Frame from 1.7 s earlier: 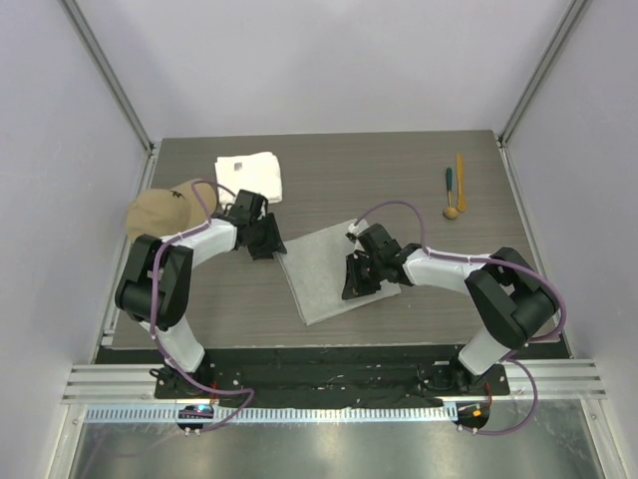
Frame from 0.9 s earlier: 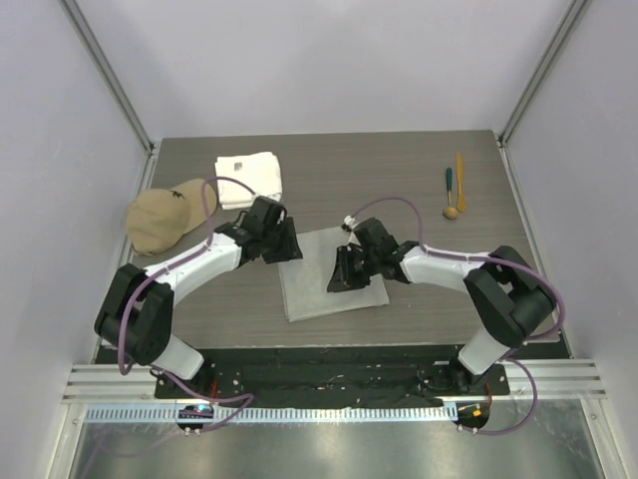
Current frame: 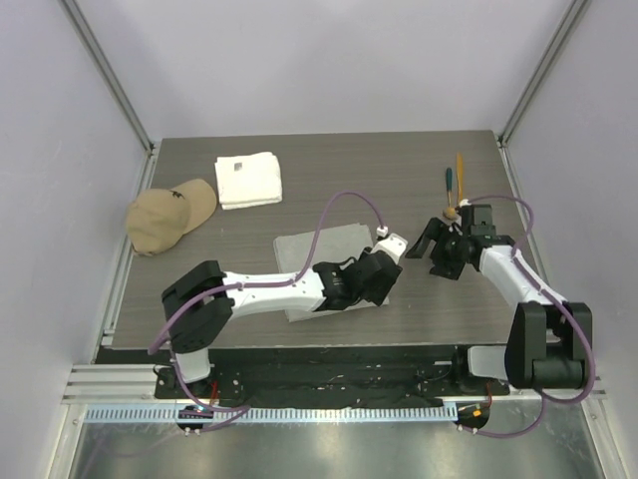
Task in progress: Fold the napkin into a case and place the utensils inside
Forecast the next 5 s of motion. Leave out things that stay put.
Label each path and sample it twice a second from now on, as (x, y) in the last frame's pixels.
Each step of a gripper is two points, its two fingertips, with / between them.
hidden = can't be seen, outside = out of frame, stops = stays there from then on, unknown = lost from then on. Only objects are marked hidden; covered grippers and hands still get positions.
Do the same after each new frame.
grey cloth napkin: (330, 271) (330, 271) (330, 271) (330, 271) (330, 271) (330, 271) (327, 269) (324, 267) (316, 270) (308, 274) (303, 275)
robot's left gripper: (371, 278)/(385, 287) (324, 246)/(340, 249) (311, 254)/(327, 257) (316, 265)/(331, 267) (321, 269)/(334, 271) (319, 267)/(332, 268) (307, 273)/(314, 271) (292, 266)/(296, 265) (276, 255)/(280, 255) (284, 244)/(287, 244) (282, 246)/(285, 245)
robot's right gripper: (406, 256)/(429, 270) (369, 258)/(388, 259) (370, 267)/(384, 264) (371, 267)/(385, 264) (366, 268)/(376, 266) (366, 268)/(376, 266) (366, 268)/(375, 266) (360, 274)/(369, 274) (328, 316)/(338, 316) (335, 260)/(347, 259) (342, 276)/(344, 275)

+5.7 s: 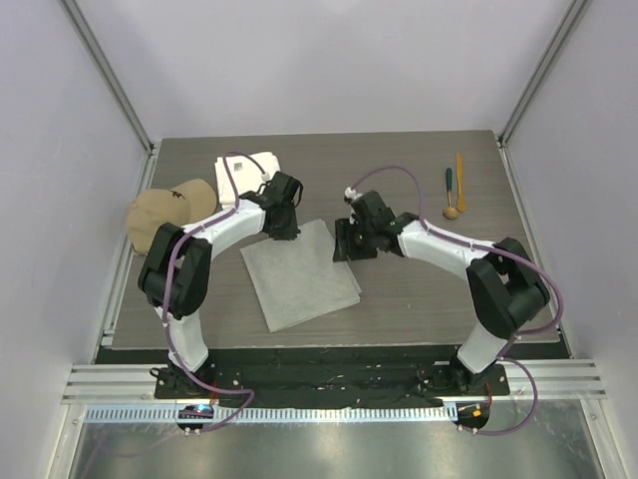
grey cloth napkin: (299, 275) (299, 275) (299, 275) (300, 275) (311, 272) (320, 270) (321, 269) (321, 268) (322, 268) (327, 268) (322, 270)
robot's left gripper: (289, 238)/(293, 237) (282, 250)/(285, 250) (288, 254)/(291, 253) (289, 249)/(291, 248) (299, 250)/(300, 249) (319, 242)/(319, 241) (323, 236)/(324, 236) (327, 232)/(328, 232) (321, 229)/(322, 229) (309, 265)/(310, 265) (313, 265)/(313, 264)
robot's right gripper: (334, 260)/(349, 259) (335, 258)/(351, 253) (335, 259)/(346, 255) (337, 257)/(343, 255) (346, 256)/(346, 256) (361, 259)/(361, 259) (361, 257)/(361, 257) (361, 257)/(361, 257) (362, 254)/(362, 254) (362, 253)/(362, 253) (332, 253)/(332, 253)

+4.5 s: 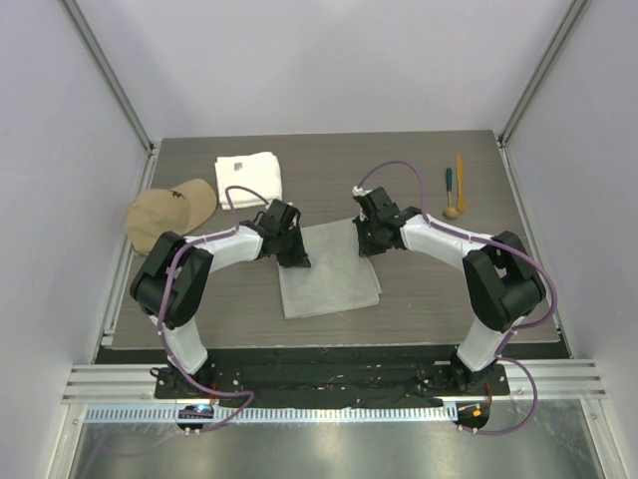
grey cloth napkin: (327, 268) (321, 270) (316, 272) (316, 272) (315, 272) (313, 272) (310, 271) (310, 271) (311, 271) stops
robot's left gripper: (309, 265)/(310, 265) (313, 265)/(313, 264) (308, 266)/(309, 265) (305, 267)/(305, 266) (303, 267)/(304, 267) (303, 267)/(304, 267) (312, 248)/(313, 248) (315, 252)/(320, 250) (310, 253)/(319, 251) (307, 254)/(319, 252) (311, 254)/(325, 252)
robot's right gripper: (362, 253)/(362, 253) (332, 253)/(332, 253) (322, 260)/(322, 260) (321, 262)/(321, 262) (321, 266)/(321, 266) (319, 267)/(319, 267) (316, 266)/(320, 266) (311, 265)/(321, 266) stops

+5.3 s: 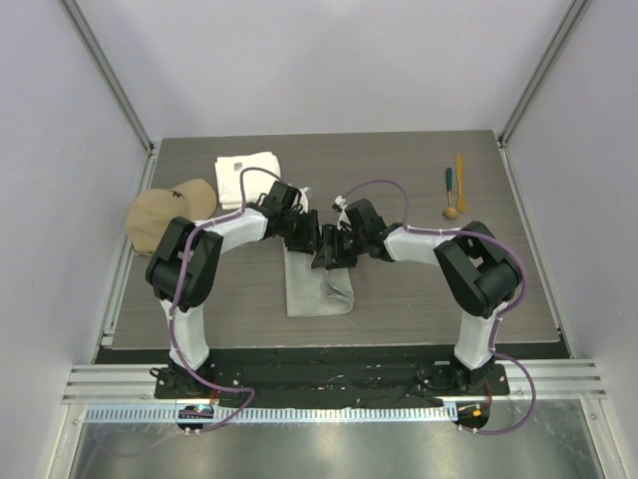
robot's left gripper: (315, 253)/(327, 252) (317, 254)/(329, 253) (322, 258)/(328, 258) (317, 264)/(326, 263) (319, 267)/(328, 268) (322, 262)/(331, 263) (327, 260)/(332, 260) stops
robot's right gripper: (313, 267)/(326, 267) (317, 267)/(325, 267) (324, 268)/(324, 268) (332, 270)/(332, 270) (332, 269)/(332, 269) (332, 270)/(332, 270) (335, 268)/(335, 268) (342, 268)/(342, 268) (332, 268)/(332, 268) stops

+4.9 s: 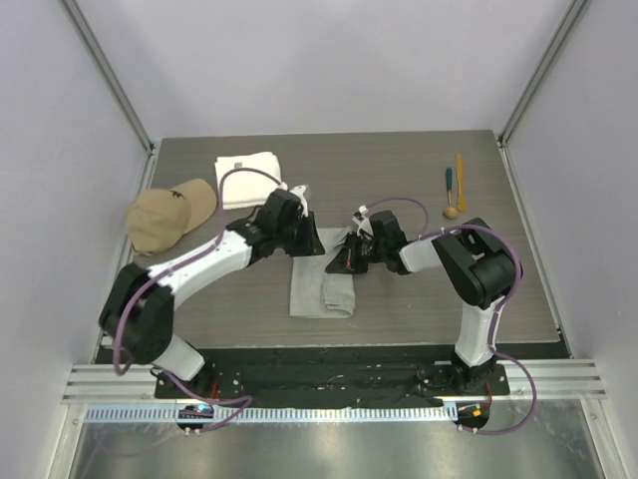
robot's left gripper: (321, 252)/(325, 252) (347, 290)/(347, 290) (336, 303)/(336, 303) (332, 303)/(332, 303) (330, 302)/(330, 302) stops
robot's right gripper: (327, 271)/(327, 271) (326, 268)/(327, 269) (326, 267)/(329, 269) (334, 263)/(350, 270) (342, 299)/(342, 300) (334, 304)/(334, 304) (351, 282)/(351, 282) (373, 241)/(373, 241) (360, 246)/(360, 246) (348, 236)/(348, 236) (336, 231)/(336, 231)

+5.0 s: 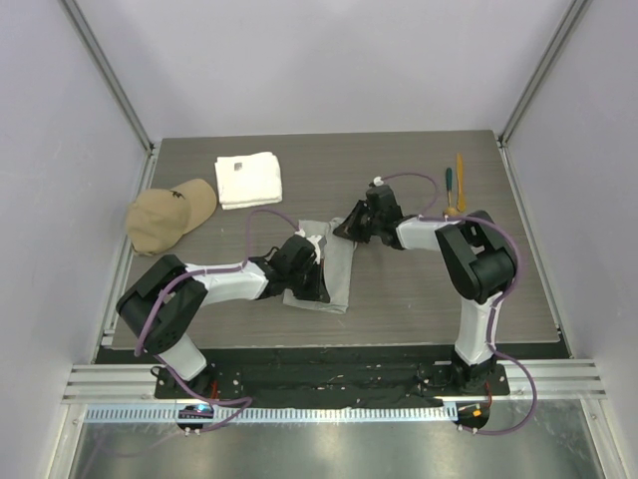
robot's left gripper: (328, 299)/(328, 299) (329, 283)/(330, 283) (329, 237)/(329, 237) (332, 231)/(332, 231) (331, 231)/(331, 230) (331, 231)/(331, 231) (331, 231)/(331, 231) (331, 231)/(331, 231) (330, 232)/(331, 232) (336, 220)/(337, 219) (331, 226)/(331, 226)
robot's right gripper: (336, 232)/(336, 232) (336, 230)/(336, 230) (334, 231)/(335, 231) (337, 235)/(339, 236) (319, 288)/(319, 288) (332, 287)/(332, 287) (358, 221)/(358, 221) (339, 229)/(339, 229) stops

